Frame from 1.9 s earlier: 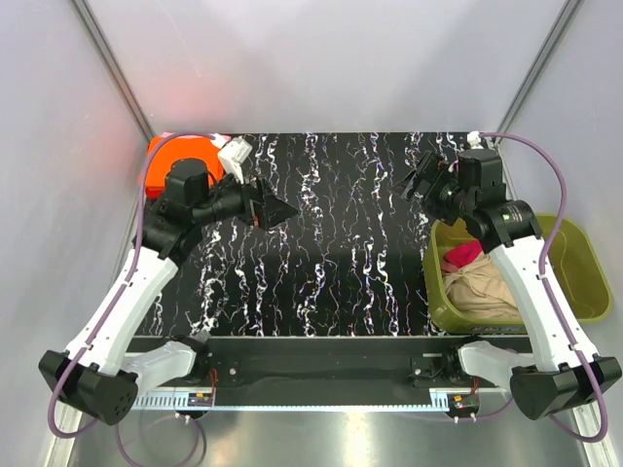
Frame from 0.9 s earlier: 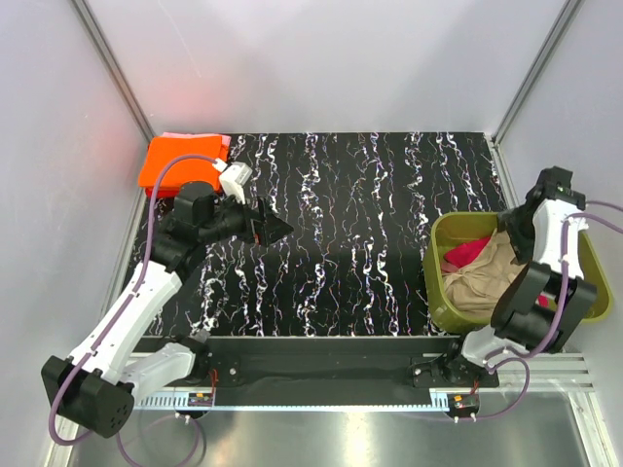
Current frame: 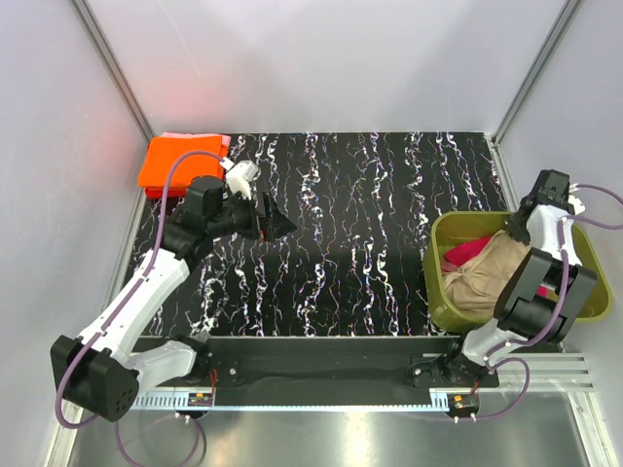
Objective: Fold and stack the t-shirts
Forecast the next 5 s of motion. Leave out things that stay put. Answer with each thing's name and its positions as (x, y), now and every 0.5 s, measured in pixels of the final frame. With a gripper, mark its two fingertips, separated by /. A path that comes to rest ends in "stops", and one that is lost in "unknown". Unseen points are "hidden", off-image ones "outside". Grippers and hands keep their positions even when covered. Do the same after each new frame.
beige t-shirt: (490, 276) (447, 233) (404, 189) (373, 193) (359, 218) (359, 218) (359, 218) (359, 218) (359, 219) (334, 232) (303, 249)
robot's left gripper: (272, 223)/(296, 227) (270, 223)/(294, 228) (269, 225)/(292, 228) (265, 230)/(289, 232) (319, 235)/(336, 238) (351, 222)/(364, 226) (356, 221)/(368, 225) (364, 219)/(370, 220) (358, 190)/(358, 190) (251, 191)/(251, 191) (287, 204)/(287, 204)
robot's right gripper: (513, 235)/(514, 235) (545, 120)/(545, 120) outside (343, 116)/(352, 133) (398, 147)/(420, 158) (406, 168)/(429, 177) (402, 170)/(424, 177) (401, 170)/(423, 178) (399, 177)/(420, 184) (377, 191)/(395, 195) (351, 207)/(370, 206)

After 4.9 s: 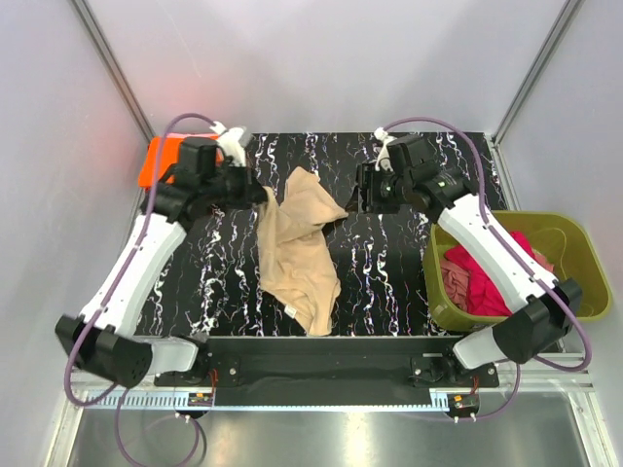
beige t-shirt: (301, 248) (313, 253) (319, 254) (320, 253) (305, 251) (289, 248) stops
robot's left gripper: (271, 198)/(271, 198) (339, 216)/(339, 216) (290, 243)/(306, 245) (281, 296)/(296, 294) (264, 247)/(264, 247) (247, 267)/(247, 267) (246, 263)/(246, 263) (229, 260)/(241, 259) (302, 292)/(309, 294) (329, 327)/(337, 330) (327, 326)/(336, 328)
robot's right gripper: (346, 209)/(364, 208) (369, 205)/(389, 205) (371, 219)/(389, 221) (362, 240)/(378, 241) (364, 250)/(380, 249) (330, 274)/(342, 270) (316, 305)/(330, 298) (314, 305)/(328, 301) (365, 206)/(383, 212) (370, 218)/(388, 223) (373, 220)/(391, 225)

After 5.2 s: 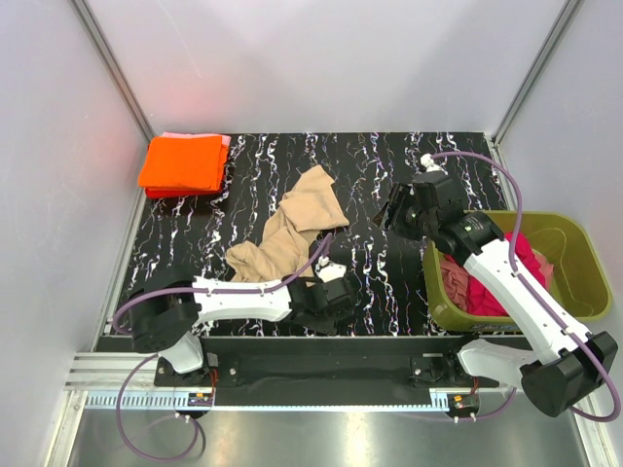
beige t-shirt: (290, 244) (290, 244) (285, 240) (283, 240) (281, 240) (280, 229) (276, 202) (276, 185) (297, 225) (302, 237) (296, 237)
robot's left gripper: (325, 326)/(334, 329) (328, 327)/(328, 327) (239, 265)/(239, 265) (216, 249)/(216, 249) (218, 249)/(218, 249) (200, 187)/(200, 187) (136, 136)/(136, 136) (158, 129)/(158, 129) (162, 222)/(162, 222) (165, 230)/(165, 230) (142, 210)/(142, 210)
robot's right gripper: (373, 220)/(391, 225) (373, 221)/(391, 226) (342, 197)/(357, 202) (309, 189)/(326, 190) (308, 200)/(318, 200) (329, 152)/(329, 152) (399, 82)/(399, 82) (353, 113)/(353, 113) (371, 206)/(381, 204) (361, 232)/(373, 231) (352, 258)/(365, 254)

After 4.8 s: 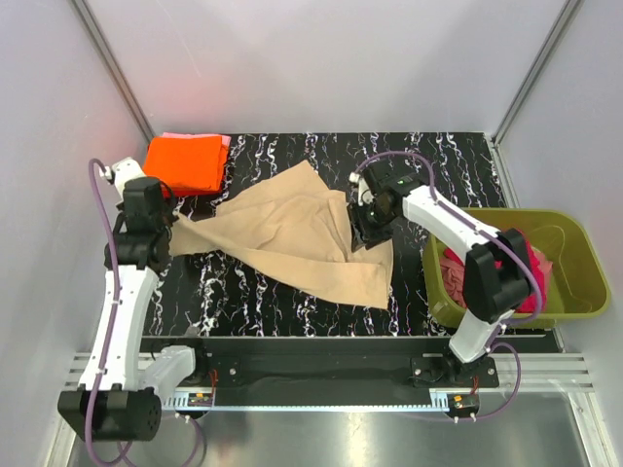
beige t-shirt: (300, 237) (288, 237) (283, 236) (283, 236) (283, 236) (283, 236) (283, 236) (283, 236) (284, 210) (262, 181) (274, 223)
robot's left gripper: (155, 213)/(155, 213) (142, 195)/(142, 195) (147, 191)/(147, 191) (149, 192)/(149, 192) (150, 192)/(150, 192) (153, 193)/(153, 193) (155, 192)/(155, 192) (156, 192)/(156, 192) (169, 171)/(169, 171) (108, 102)/(108, 102) (67, 132)/(67, 132)
robot's right gripper: (352, 250)/(365, 247) (348, 265)/(360, 261) (344, 271)/(354, 267) (342, 276)/(352, 272) (348, 282)/(356, 280) (349, 281)/(356, 279) (351, 283)/(357, 281) (353, 282)/(356, 281) (360, 218)/(360, 218) (418, 104)/(418, 104) (450, 127)/(450, 127)

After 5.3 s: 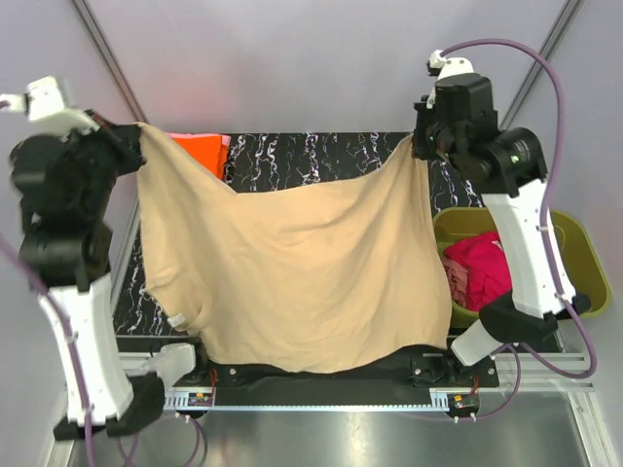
beige t-shirt: (295, 265) (257, 183) (219, 210) (263, 233) (293, 230) (293, 216) (287, 211) (245, 188) (265, 223) (284, 254) (293, 225)
robot's left gripper: (135, 127)/(135, 127) (83, 114)/(83, 114) (16, 145)/(16, 145) (40, 60)/(40, 60) (175, 117)/(175, 117) (200, 123)/(200, 123) (171, 115)/(171, 115) (48, 92)/(48, 92) (27, 104)/(27, 104) (174, 126)/(174, 126) (193, 143)/(193, 143)
robot's right gripper: (415, 136)/(415, 136) (417, 121)/(417, 121) (467, 145)/(467, 145) (415, 106)/(415, 106) (396, 129)/(396, 129) (389, 137)/(389, 137) (389, 131)/(389, 131) (461, 132)/(461, 132) (461, 136)/(461, 136) (396, 152)/(396, 152) (387, 156)/(387, 156)

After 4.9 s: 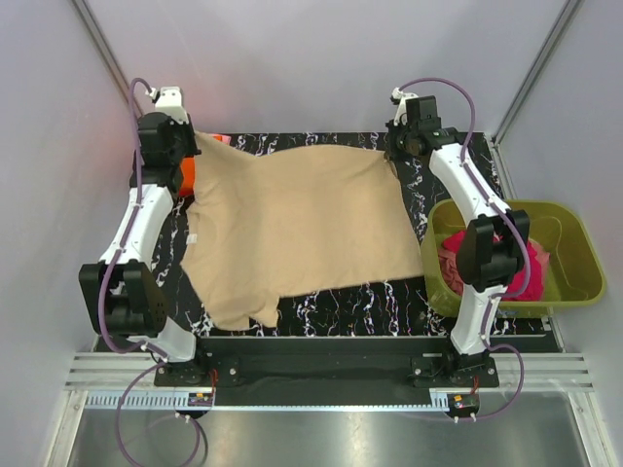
beige t-shirt: (293, 225) (292, 225) (287, 232) (278, 249) (275, 265) (291, 277) (298, 276) (297, 269) (294, 264) (297, 268) (298, 270)
robot's left gripper: (191, 134)/(191, 134) (195, 168)/(195, 168) (158, 128)/(158, 128) (52, 132)/(52, 132) (19, 141)/(19, 141) (168, 130)/(168, 130) (195, 182)/(195, 182) (169, 170)/(169, 170) (176, 178)/(176, 178) (183, 195)/(183, 195) (180, 219)/(180, 219)
robot's right gripper: (386, 155)/(386, 155) (396, 157)/(396, 157) (400, 136)/(400, 136) (497, 148)/(497, 148) (489, 161)/(489, 161) (396, 160)/(396, 160) (380, 184)/(380, 184) (386, 171)/(386, 171) (388, 165)/(388, 165) (385, 171)/(385, 171) (383, 177)/(383, 177)

